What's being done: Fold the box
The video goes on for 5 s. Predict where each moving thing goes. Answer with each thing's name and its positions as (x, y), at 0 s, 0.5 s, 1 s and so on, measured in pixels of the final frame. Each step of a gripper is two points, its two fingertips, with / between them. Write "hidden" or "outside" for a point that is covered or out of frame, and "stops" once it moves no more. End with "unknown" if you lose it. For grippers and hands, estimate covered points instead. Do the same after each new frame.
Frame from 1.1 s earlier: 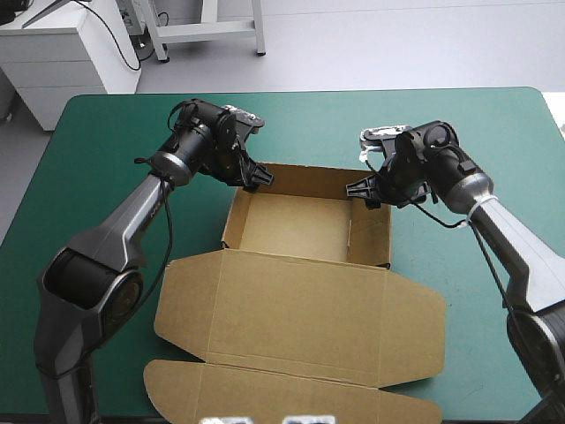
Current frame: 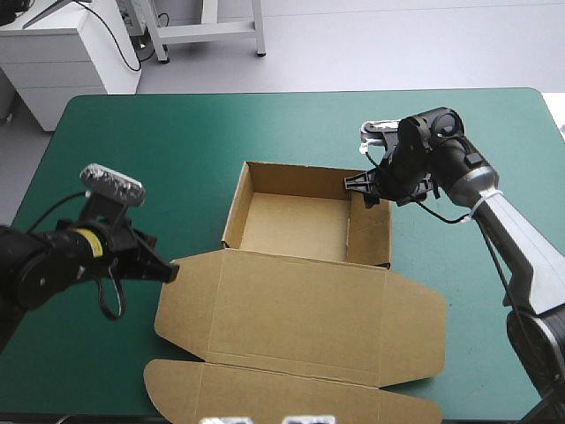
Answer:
open cardboard box: (298, 300) (299, 301) (307, 307) (389, 281) (468, 256) (473, 260) (478, 264) stops
left gripper: (155, 240)/(175, 272) (152, 343)/(165, 383) stops
right gripper: (370, 208)/(404, 205) (369, 230)/(401, 227) (375, 234)/(383, 231) (471, 230)/(476, 231) (562, 227)/(563, 230) (563, 218)/(563, 226) (563, 210)/(563, 223) (537, 232)/(554, 241) (473, 295)/(529, 289) (464, 335)/(513, 319) (455, 375)/(497, 350)

